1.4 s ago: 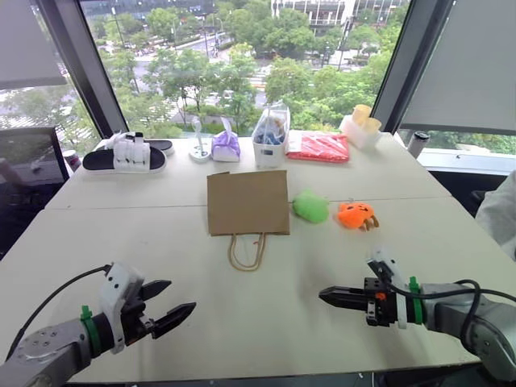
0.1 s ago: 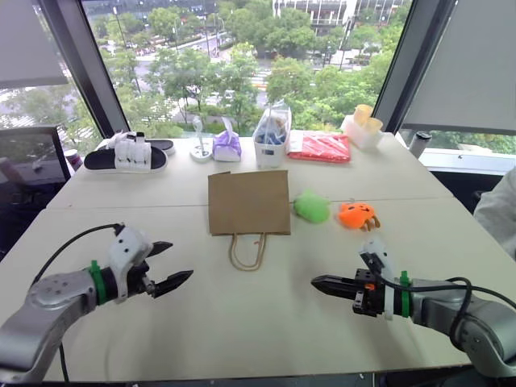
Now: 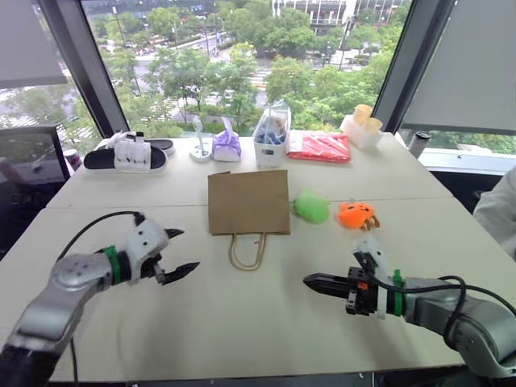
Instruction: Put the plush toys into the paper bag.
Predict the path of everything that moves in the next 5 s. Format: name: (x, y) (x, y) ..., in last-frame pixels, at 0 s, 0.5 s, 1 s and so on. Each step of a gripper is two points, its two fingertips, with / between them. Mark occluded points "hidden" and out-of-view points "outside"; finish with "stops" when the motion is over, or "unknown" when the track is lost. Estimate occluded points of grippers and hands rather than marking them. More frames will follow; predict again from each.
brown paper bag: (249, 205) (248, 204) (247, 202) (248, 200) (248, 202) (243, 208) (238, 205) (241, 208) stops
orange plush toy: (358, 215) (355, 214) (353, 213) (348, 212) (343, 210) (338, 209) (335, 208) (338, 209) (341, 210) (339, 209) (342, 195)
green plush toy: (311, 207) (309, 207) (307, 206) (304, 206) (301, 204) stops
left gripper: (184, 231)/(200, 263) (209, 226)/(220, 247) (235, 220)/(240, 231) (256, 197)/(256, 199) (268, 181)/(268, 182) (261, 164)/(262, 166) (254, 147)/(255, 149) (254, 155)/(254, 156) (254, 166)/(255, 168) stops
right gripper: (303, 279)/(303, 281) (293, 273)/(293, 275) (284, 266)/(283, 269) (272, 253)/(272, 256) (264, 212)/(262, 214) (248, 219)/(246, 221) (253, 221)/(251, 224) (303, 210)/(291, 211) (351, 200)/(329, 204) (339, 202)/(329, 207) (345, 193)/(339, 195)

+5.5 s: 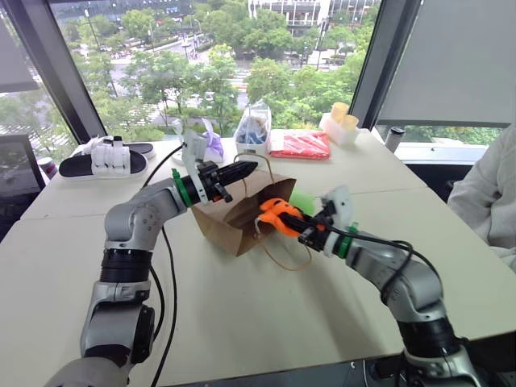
brown paper bag: (244, 210) (238, 212) (238, 212) (235, 212) (231, 213) (231, 214) (233, 216) (233, 214) (231, 213) (237, 212) (237, 212)
orange plush toy: (280, 217) (252, 207) (244, 210) (240, 210) (238, 210) (239, 212) (243, 214) (240, 214) hidden (243, 212) (243, 212)
green plush toy: (298, 203) (300, 204) (300, 205) (297, 204) (294, 204) (292, 205) (284, 210) (256, 210) stops
left gripper: (257, 163)/(257, 164) (258, 156)/(259, 158) (251, 160)/(251, 161) (248, 159)/(248, 160) (246, 158)/(246, 160) (251, 160)/(251, 162) (256, 160)/(256, 162) (252, 157)/(253, 159) (252, 154)/(252, 156) stops
right gripper: (283, 210)/(278, 215) (257, 199)/(251, 203) (287, 187)/(264, 203) (297, 193)/(278, 203) (302, 201)/(292, 207) (300, 203)/(292, 209) (291, 210)/(286, 214) (264, 207)/(257, 212) (265, 191)/(248, 210) (322, 206)/(303, 213) (306, 240)/(301, 240)

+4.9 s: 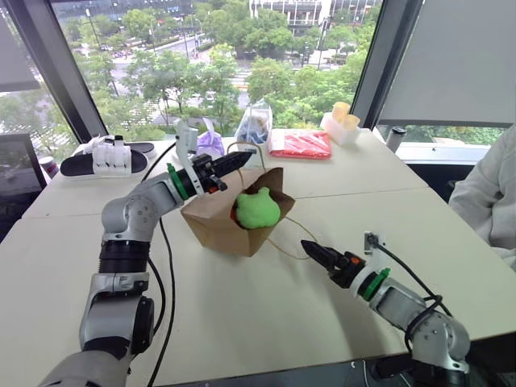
brown paper bag: (237, 212) (235, 213) (257, 204) (276, 201) (272, 211) (268, 222) stops
orange plush toy: (243, 212) hidden hidden hidden hidden (272, 220) (273, 220) (273, 220) hidden (274, 220) (272, 220)
green plush toy: (257, 209) (254, 210) (255, 195) (258, 196) (260, 210) (263, 225) (264, 225) (265, 225) hidden (265, 226) (264, 226)
left gripper: (252, 152)/(252, 154) (252, 153)/(252, 155) (253, 135)/(253, 137) (253, 133)/(254, 135) (254, 151)/(255, 153) (255, 168)/(256, 170) (219, 191)/(230, 198) (218, 219)/(235, 235) (246, 224)/(266, 247) (240, 223)/(260, 246) (234, 227)/(254, 249)
right gripper: (306, 241)/(301, 240) (303, 238)/(302, 239) (316, 178)/(314, 180) (329, 141)/(327, 142) (330, 155)/(327, 156) (331, 168)/(327, 170) (320, 212)/(314, 213) (291, 233)/(286, 235) (272, 232)/(268, 234) (278, 232)/(275, 234) (277, 237)/(273, 239)

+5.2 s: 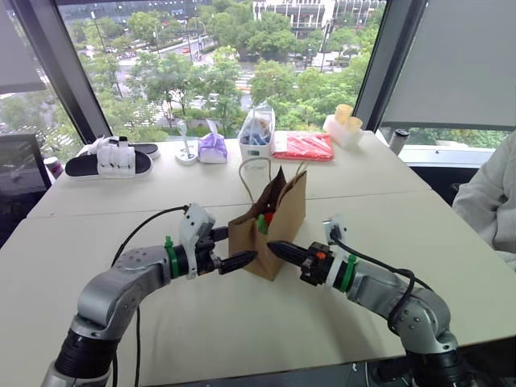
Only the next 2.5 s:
brown paper bag: (269, 225) (273, 228) (275, 228) (274, 227) (290, 223) (295, 227)
left gripper: (238, 231)/(258, 253) (245, 234)/(265, 258) (253, 235)/(264, 250) (256, 235)/(257, 238) (258, 213)/(259, 215) (252, 211)/(260, 239)
right gripper: (270, 241)/(267, 244) (258, 239)/(255, 242) (270, 236)/(267, 239) (285, 233)/(282, 235) (309, 241)/(306, 244) (315, 252)/(312, 254)

